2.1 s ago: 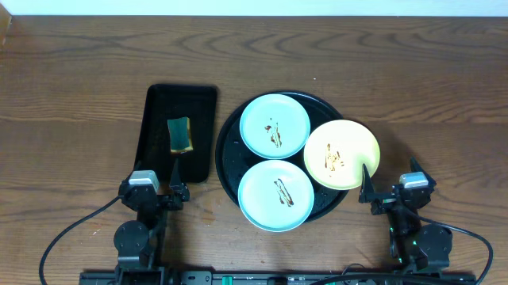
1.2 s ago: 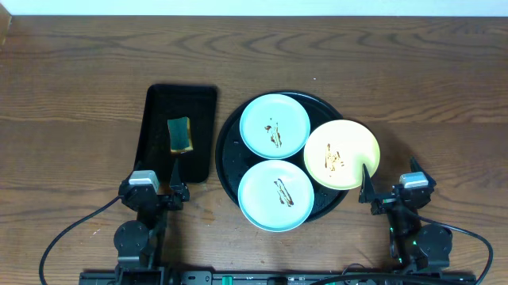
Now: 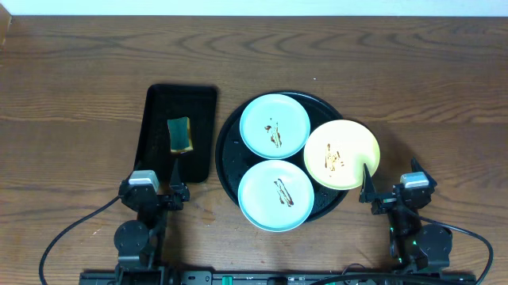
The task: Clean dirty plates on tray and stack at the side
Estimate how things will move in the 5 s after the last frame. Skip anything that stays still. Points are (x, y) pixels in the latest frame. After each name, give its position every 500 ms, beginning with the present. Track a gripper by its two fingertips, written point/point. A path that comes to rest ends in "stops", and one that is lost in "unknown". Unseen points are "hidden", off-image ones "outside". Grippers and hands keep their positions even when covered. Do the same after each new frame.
robot's left gripper: (143, 164)/(176, 161) (149, 175)/(180, 170) (141, 151)/(174, 144) (145, 134)/(178, 128) (158, 123)/(185, 119) (167, 137)/(188, 134) (172, 137)/(185, 135) (170, 137)/(186, 135) (170, 137)/(187, 135) (174, 136)/(188, 135) (179, 138)/(180, 137)
robot's right gripper: (365, 164)/(409, 159) (368, 168)/(410, 167) (371, 156)/(415, 154) (365, 146)/(408, 140) (370, 143)/(414, 142) (370, 143)/(414, 142) (370, 143)/(414, 142) (370, 143)/(414, 142) (370, 143)/(415, 142) (371, 143)/(415, 142) (373, 146)/(417, 145)

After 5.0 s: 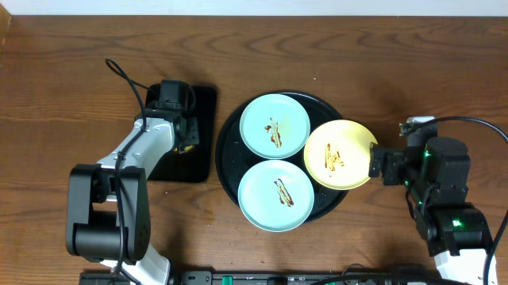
green and yellow sponge: (182, 136) (182, 140) (182, 140) (180, 137) (175, 131) hidden (167, 87) (181, 124) (207, 108) (264, 124) (328, 147)
robot's left gripper: (179, 137)/(180, 137) (178, 141)/(179, 141) (178, 142)/(179, 141) (177, 140)/(178, 140) (172, 129)/(173, 129) (168, 100)/(170, 100) (164, 91)/(166, 91) (178, 124)/(180, 123) (198, 113)/(199, 113) (275, 110)/(276, 110) (335, 145)/(337, 145)
robot's right gripper: (373, 145)/(416, 144) (375, 151)/(406, 154) (371, 152)/(390, 155) (379, 154)/(379, 154) stops

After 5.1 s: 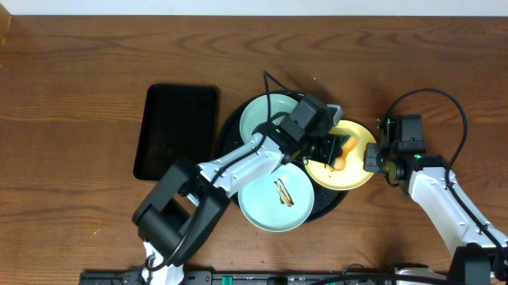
green and yellow sponge: (341, 152) (330, 150) (325, 153) (334, 166) (315, 143) (292, 134) (256, 129) (243, 130) stops
yellow plate: (341, 154) (341, 155) (341, 156) (340, 158) (338, 154) (337, 157) (337, 156) (343, 149) (344, 138) (337, 130) (374, 128)
robot's left gripper: (340, 150)/(341, 151) (336, 161)/(337, 161) (322, 156)/(323, 156) (335, 172)/(336, 173) (308, 144)/(309, 144) (298, 130)/(300, 131) (245, 125)/(246, 125) (240, 129)/(242, 129) stops
robot's right gripper: (376, 155)/(376, 155) (376, 155)/(376, 155) (376, 157)/(376, 157) (376, 156)/(376, 156) (374, 156)/(374, 156) (370, 156)/(378, 157) (371, 156)/(371, 156) (383, 137)/(383, 137) (369, 119)/(369, 119) (362, 112)/(362, 112) (405, 110)/(405, 110)

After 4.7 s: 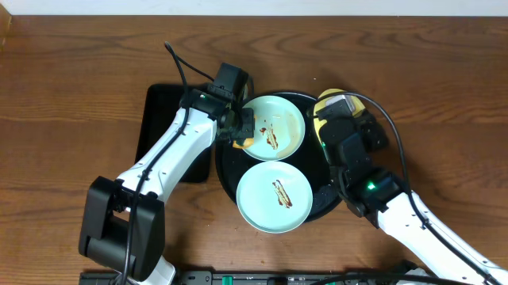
green and yellow sponge: (243, 131) (243, 131) (243, 131) (243, 131) (247, 140) (258, 156) (268, 168) (278, 189) (285, 198) (289, 203) (283, 192)
yellow plate: (340, 125) (397, 131) (428, 135) (421, 137) stops
light blue plate: (275, 197) (275, 197) (275, 197) (275, 197) (275, 197) (275, 197) (275, 197) (276, 197) (276, 191) (275, 190) (275, 184)
light blue plate: (270, 128) (270, 128) (270, 128) (270, 128) (270, 128) (270, 128) (270, 128) (270, 128) (279, 123) (282, 121) (289, 114)
robot's left gripper: (240, 130)/(242, 130) (240, 130)/(242, 130) (240, 130)/(242, 130) (240, 130)/(242, 130) (237, 141)/(239, 141) (259, 157)/(260, 157) (265, 167)/(266, 167) (276, 189)/(277, 189) (284, 197)/(285, 197) (287, 203)/(288, 203) (279, 191)/(281, 191)
robot's right gripper: (365, 112)/(365, 112) (439, 117)/(439, 117) (476, 143)/(476, 143) (436, 131)/(444, 134) (339, 148)/(350, 149) (301, 186)/(310, 184) (307, 182)/(311, 181) (308, 185)/(308, 185) (308, 177)/(308, 177) (308, 178)/(308, 178) (311, 181)/(311, 181)

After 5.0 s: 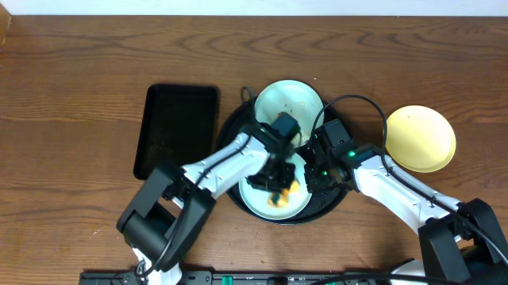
green and yellow sponge: (283, 192) (287, 195) (287, 189) (261, 175) (262, 174) (274, 166) (268, 166) (261, 166) (247, 162) (231, 156) (228, 154)
light blue plate: (275, 184) (276, 184) (276, 184) (276, 184) (277, 184) (278, 184) (278, 184) (278, 184) (278, 184) (280, 185) (297, 168)
robot's left gripper: (279, 191)/(281, 191) (273, 174)/(275, 174) (285, 191)/(287, 191) (254, 167)/(255, 167) (258, 173)/(259, 173) (277, 166)/(278, 167) (282, 173)/(284, 173) (258, 168)/(259, 168) (245, 162)/(246, 162) (224, 153)/(225, 153) (224, 152)/(225, 152)
robot's right gripper: (311, 181)/(311, 181) (311, 181)/(311, 181) (312, 181)/(312, 181) (311, 182)/(311, 182) (311, 183)/(315, 183) (312, 184)/(314, 183) (313, 184)/(314, 184) (313, 184)/(314, 184) (311, 186)/(318, 185) (313, 183)/(313, 183) (327, 151)/(327, 151)

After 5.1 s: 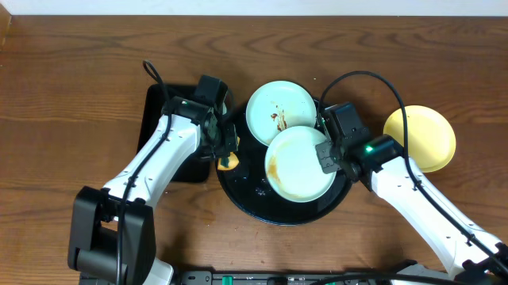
light blue plate: (301, 164) (311, 143) (321, 130) (323, 122) (324, 120) (361, 116) (419, 140) (433, 152) stops
robot's right gripper: (332, 148)/(332, 148) (341, 122)/(341, 122) (338, 103)/(338, 103) (334, 100)/(334, 100) (336, 99)/(336, 99) (379, 89)/(379, 89) (445, 104)/(445, 104) (394, 106)/(396, 106) (408, 147)/(408, 147) (465, 172)/(465, 172) (477, 202)/(477, 202)

